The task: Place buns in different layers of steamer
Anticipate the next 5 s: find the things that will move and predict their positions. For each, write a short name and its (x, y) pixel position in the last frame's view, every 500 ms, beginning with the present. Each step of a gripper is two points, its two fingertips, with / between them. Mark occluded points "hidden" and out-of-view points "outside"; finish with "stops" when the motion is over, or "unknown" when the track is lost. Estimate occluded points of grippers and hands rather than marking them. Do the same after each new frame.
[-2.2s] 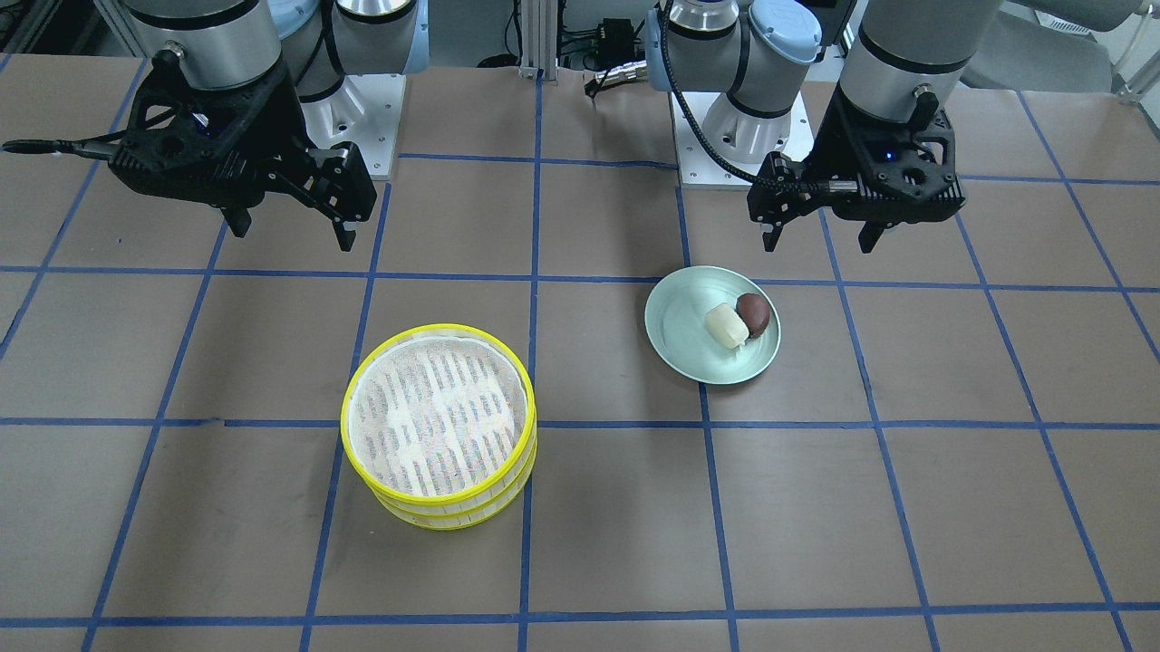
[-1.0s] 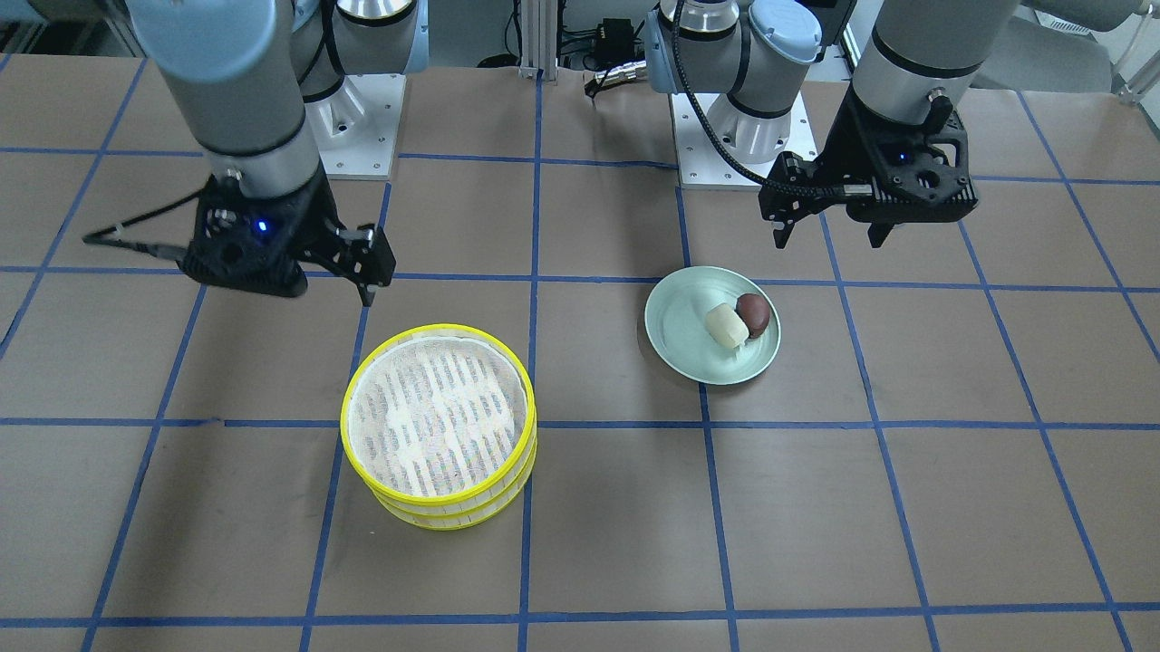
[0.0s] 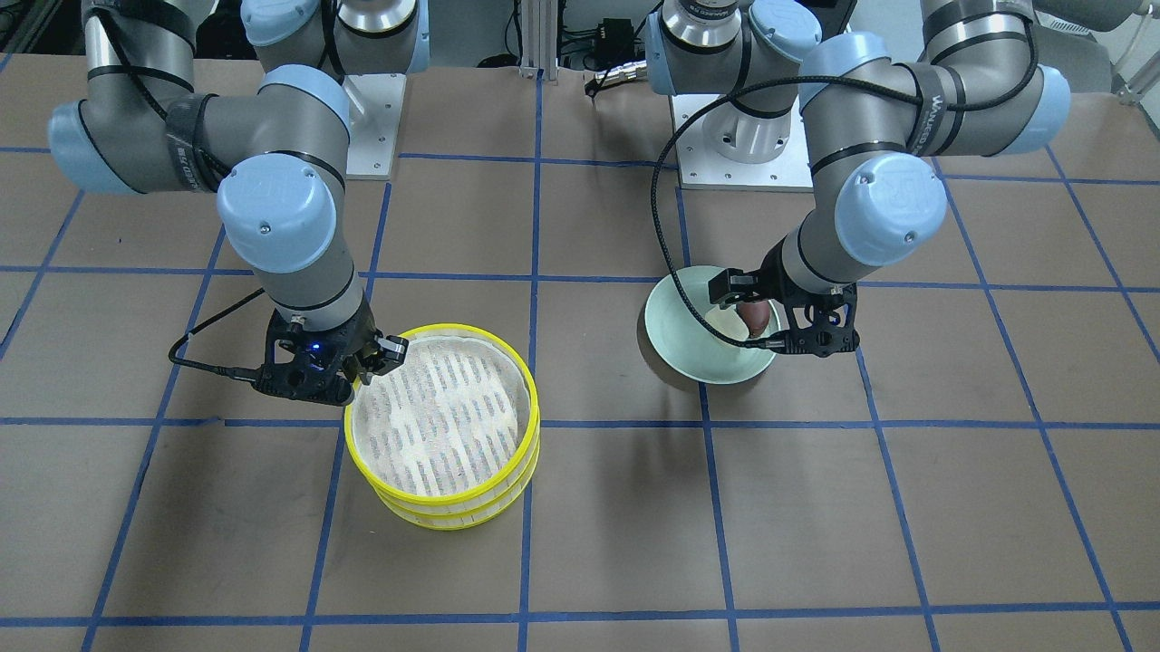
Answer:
yellow-rimmed steamer layer: (442, 418) (427, 418) (375, 415) (301, 410) (292, 382) (286, 352) (245, 339) (211, 345) (212, 347) (215, 350) (227, 351)
white bun: (725, 326) hidden hidden (725, 326) (729, 338) (733, 350) (681, 376) (592, 394) (524, 401) (466, 412) (480, 451)
robot's left gripper: (791, 298)/(725, 301) (764, 315)/(704, 321) (758, 323)/(700, 330) (739, 329)/(713, 333) (734, 340)/(734, 340) (744, 356)/(744, 356) (694, 381)/(693, 381) (584, 399)/(584, 399) (500, 414)/(499, 414) (488, 409)/(466, 414) (529, 403)/(464, 417)
robot's right gripper: (372, 377)/(355, 374) (356, 385)/(349, 384) (263, 393)/(257, 391) (211, 377)/(205, 375) (211, 371)/(204, 370) (202, 328)/(195, 327) (133, 314)/(126, 313) (111, 330)/(104, 329) (115, 335)/(108, 334) (117, 338)/(110, 337) (133, 341)/(126, 340)

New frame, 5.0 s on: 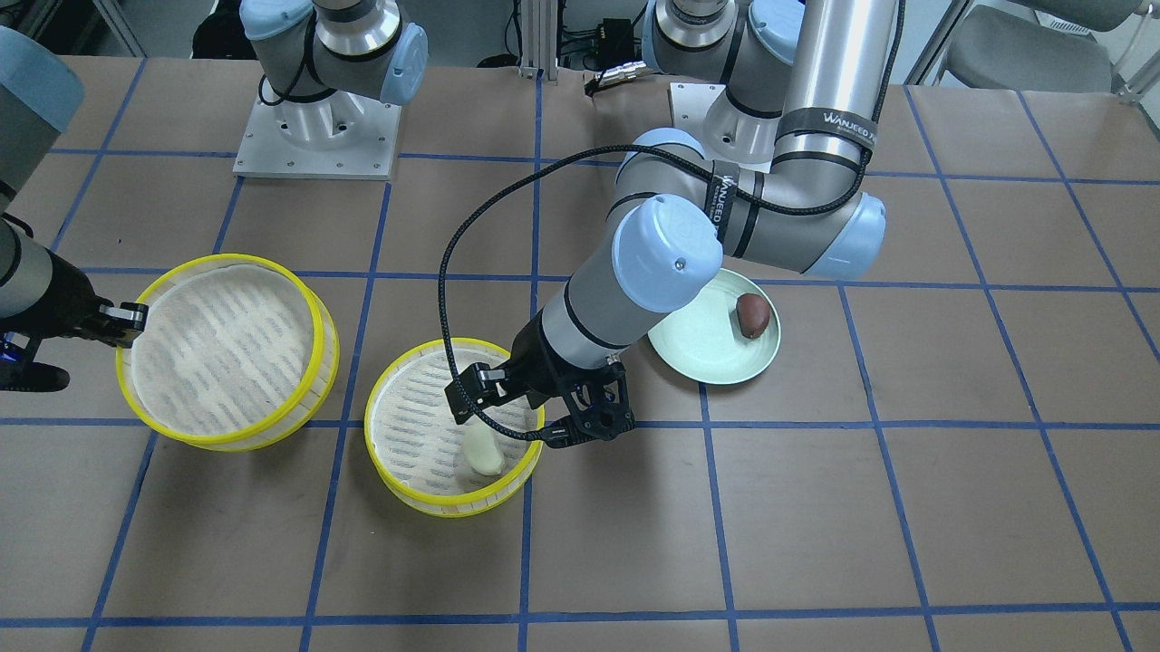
yellow-rimmed steamer layer: (227, 351) (346, 374) (429, 391) (437, 396) (445, 401) stops
brown bun: (752, 313) hidden hidden hidden (752, 313) hidden hidden (741, 313) (717, 324) (667, 347) (617, 369)
robot's left gripper: (529, 403)/(464, 417) (668, 389)/(595, 399) (763, 353)/(688, 354) (813, 330)/(743, 333) (800, 315)/(737, 316) (784, 307)/(725, 306) (774, 311)/(720, 310) (757, 313)/(731, 313) (747, 325)/(740, 325) (743, 349)/(736, 350) (652, 365)/(647, 366)
robot's right gripper: (133, 341)/(126, 340) (273, 355)/(266, 354) (347, 368)/(341, 367) (354, 381)/(348, 379) (363, 372)/(357, 370) (363, 370)/(352, 368) (369, 373)/(313, 361) (375, 368)/(299, 351) (361, 268)/(271, 252) (365, 204)/(274, 190) (361, 203)/(272, 188)

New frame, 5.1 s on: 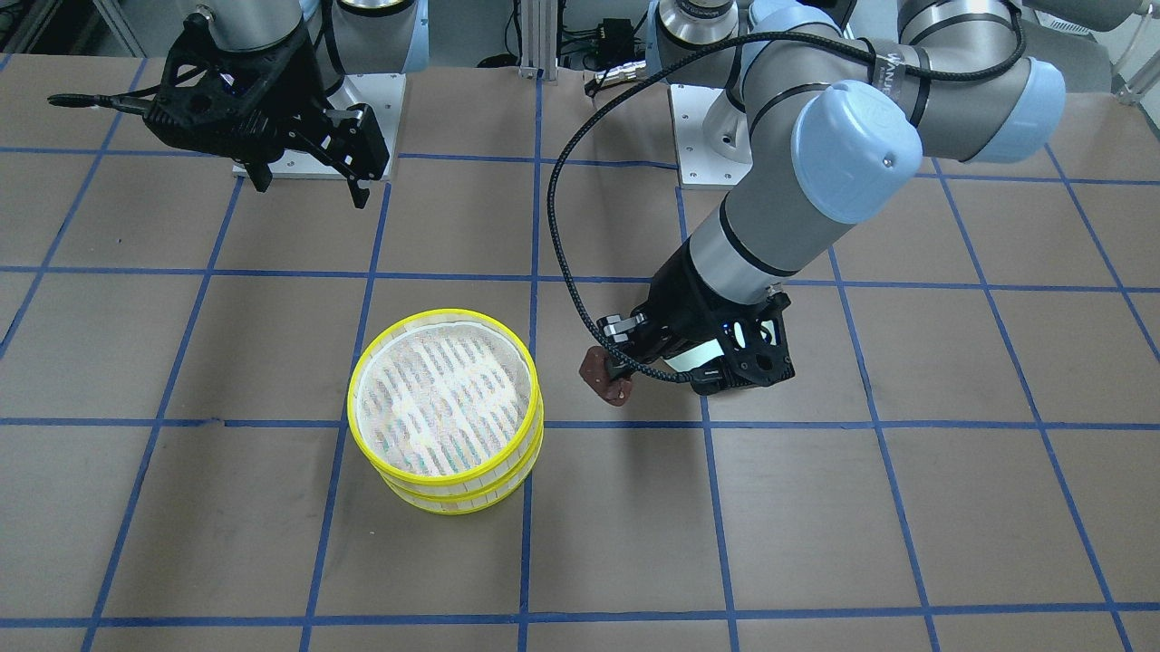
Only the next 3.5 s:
brown bun: (604, 375) (532, 382) (479, 395) (463, 417) (447, 439) (440, 449) stops
robot's left gripper: (621, 371)/(617, 372) (535, 392)/(531, 392) (493, 381)/(488, 382) (533, 382)/(485, 390) (648, 374)/(574, 379) (787, 310)/(701, 307) (826, 220)/(735, 217) (800, 204)/(712, 199)

